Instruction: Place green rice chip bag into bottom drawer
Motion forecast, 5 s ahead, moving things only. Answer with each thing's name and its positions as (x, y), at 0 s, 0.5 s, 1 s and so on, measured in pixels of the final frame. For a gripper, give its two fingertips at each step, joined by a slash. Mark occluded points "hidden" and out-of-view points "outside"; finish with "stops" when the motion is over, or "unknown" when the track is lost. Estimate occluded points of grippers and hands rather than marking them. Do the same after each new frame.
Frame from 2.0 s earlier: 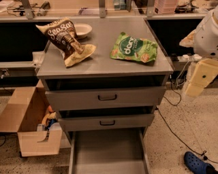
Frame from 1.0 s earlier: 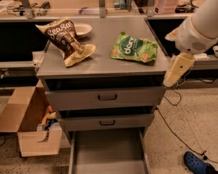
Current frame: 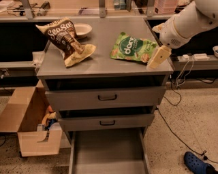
green rice chip bag: (134, 49) (134, 49) (134, 49) (134, 48) (134, 48) (133, 47) (133, 43) (135, 41) (140, 37) (140, 41) (146, 52)
robot gripper with cream fingers: (150, 68)/(153, 29) (146, 64)/(150, 27) (141, 60)/(146, 25) (138, 57)/(143, 25) (136, 56)/(141, 31) (134, 56)/(139, 37) (134, 50)/(138, 39) (137, 45)/(141, 38) (143, 42)/(146, 35) (144, 46)/(146, 38) (150, 56)/(152, 48)

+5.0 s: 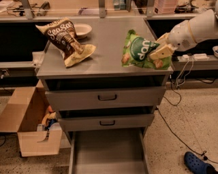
green rice chip bag: (146, 52) (154, 69) (157, 82) (159, 87) (162, 113) (162, 135) (158, 138) (146, 147) (134, 156) (125, 162) (124, 162)
robot gripper with cream fingers: (150, 56)/(152, 48) (160, 73)/(162, 64) (163, 87)/(164, 77) (165, 92)/(166, 82) (166, 118)/(167, 108) (166, 139)/(166, 130) (162, 143)/(163, 133) (150, 151)/(151, 142) (138, 160)/(139, 151) (130, 166)/(131, 156) (128, 166)/(129, 157)

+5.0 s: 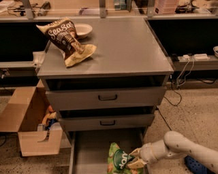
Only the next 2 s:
green rice chip bag: (124, 162) (119, 160) (114, 157) (111, 155) (108, 155)
robot gripper with cream fingers: (128, 166)/(129, 157) (123, 163)/(124, 155) (118, 161)/(120, 153) (114, 159)/(116, 152) (112, 158)/(114, 151)

